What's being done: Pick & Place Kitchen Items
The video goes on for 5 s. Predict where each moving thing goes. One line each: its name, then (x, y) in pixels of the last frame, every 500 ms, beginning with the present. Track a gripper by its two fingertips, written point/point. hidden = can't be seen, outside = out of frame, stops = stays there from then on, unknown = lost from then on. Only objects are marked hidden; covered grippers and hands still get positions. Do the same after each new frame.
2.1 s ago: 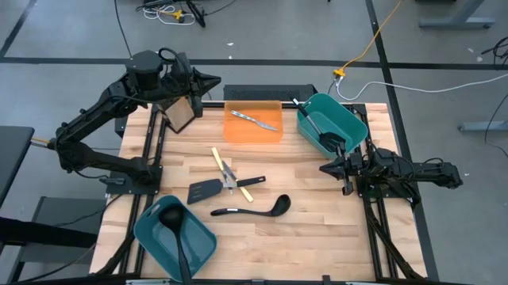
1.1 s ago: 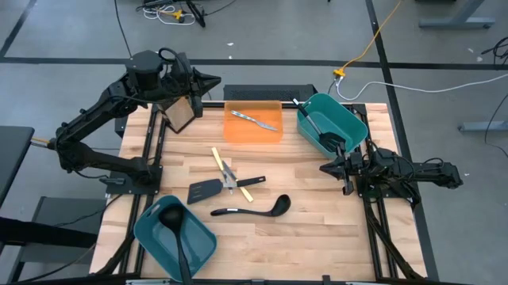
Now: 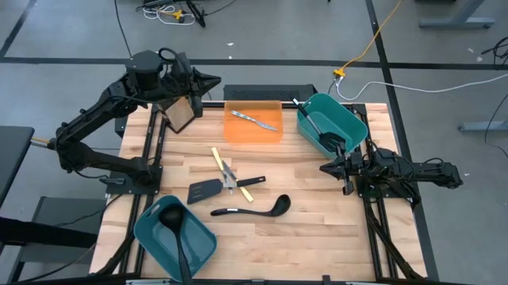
robot's left gripper: (220, 79)/(221, 80) (220, 79)/(221, 80) (222, 82)/(222, 83) (227, 96)/(227, 97) (242, 127)/(243, 128) (251, 142)/(251, 143) (248, 155)/(248, 158) (243, 159)/(244, 167) (236, 166)/(237, 180) (239, 169)/(240, 183) (245, 169)/(246, 183)

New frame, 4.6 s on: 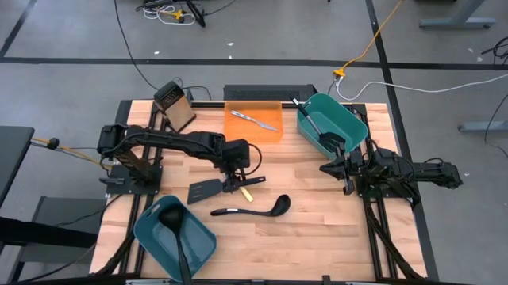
robot's left gripper: (240, 169)/(241, 183) (246, 172)/(247, 186) (246, 177)/(246, 190) (247, 178)/(248, 191) (246, 178)/(247, 191) (246, 178)/(248, 191) (246, 177)/(248, 190) (247, 179)/(248, 189) stops

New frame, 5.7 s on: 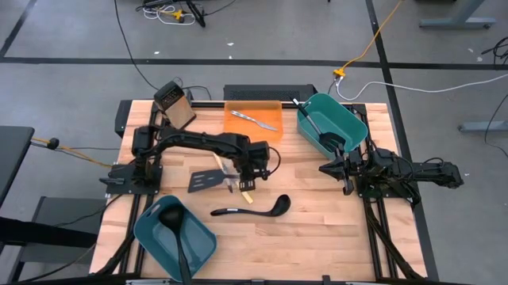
black slotted spatula with metal neck: (225, 178) (229, 169) (233, 161) (231, 155) (229, 150) (229, 150) (233, 141) (235, 140) (237, 140) stops
robot's left gripper: (251, 174)/(252, 179) (255, 165)/(256, 171) (256, 151)/(257, 157) (251, 139)/(252, 146) (251, 139)/(252, 145) (251, 138)/(252, 145) (250, 128)/(252, 135) (249, 121)/(251, 128) (251, 122)/(252, 129) (257, 124)/(257, 132) (257, 124)/(257, 131)
robot's right gripper: (319, 170)/(319, 169) (319, 170)/(319, 168) (319, 170)/(319, 168) (320, 169)/(319, 167) (322, 166)/(322, 165) (323, 153)/(323, 152) (313, 141)/(313, 141) (299, 133)/(299, 132) (293, 135)/(293, 133) (293, 130)/(293, 123) (294, 132)/(293, 118)

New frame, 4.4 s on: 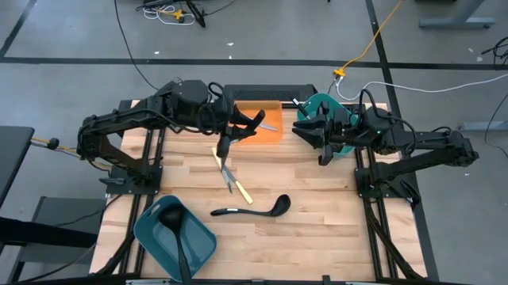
robot's right gripper: (293, 129)/(293, 124) (293, 132)/(293, 119) (287, 127)/(288, 107) (273, 131)/(272, 108) (262, 129)/(262, 106) (255, 128)/(254, 105) (249, 129)/(249, 106) (249, 127)/(249, 108) (249, 124)/(249, 110) (249, 122)/(249, 112) (249, 122)/(249, 114)

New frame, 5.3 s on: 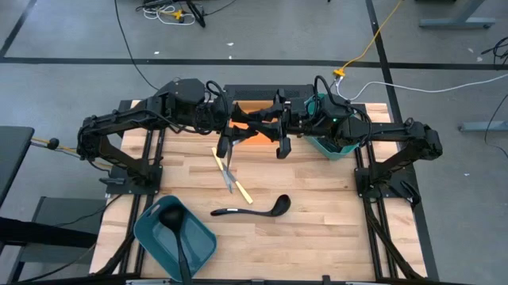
black slotted spatula with metal neck: (243, 139) (244, 140) (246, 141) (248, 142) (252, 138) (267, 127) (288, 117) (308, 114) (327, 111) (333, 108) (334, 106)
robot's left gripper: (258, 121)/(258, 132) (258, 120)/(258, 132) (254, 116)/(254, 129) (240, 109)/(241, 124) (232, 102)/(233, 117) (232, 103)/(233, 117) (232, 101)/(233, 115) (231, 99)/(233, 113) (231, 99)/(233, 112) (232, 95)/(233, 109) (231, 93)/(233, 107)
robot's right gripper: (249, 123)/(249, 116) (249, 124)/(249, 117) (252, 124)/(252, 117) (255, 124)/(254, 117) (259, 119)/(259, 111) (266, 108)/(267, 102) (293, 98)/(295, 92) (320, 92)/(323, 86) (326, 92)/(330, 87) (325, 88)/(329, 83) (323, 79)/(328, 75)

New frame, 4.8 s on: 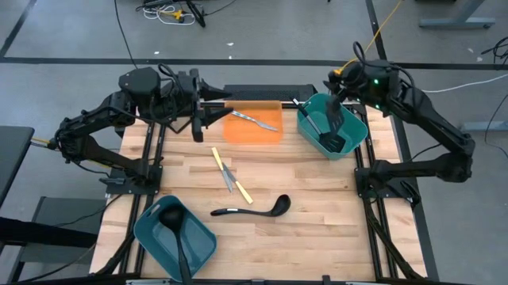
black slotted spatula with metal neck: (334, 105) (334, 108) (332, 112) (329, 116) (327, 118) stops
robot's right gripper: (324, 82)/(328, 78) (321, 80)/(325, 76) (317, 85)/(321, 81) (316, 84)/(320, 81) (313, 93)/(316, 90) (313, 93)/(318, 89) (312, 93)/(319, 88) (316, 85)/(322, 79) (314, 88)/(320, 81) (305, 109)/(306, 103) (307, 124)/(306, 121)

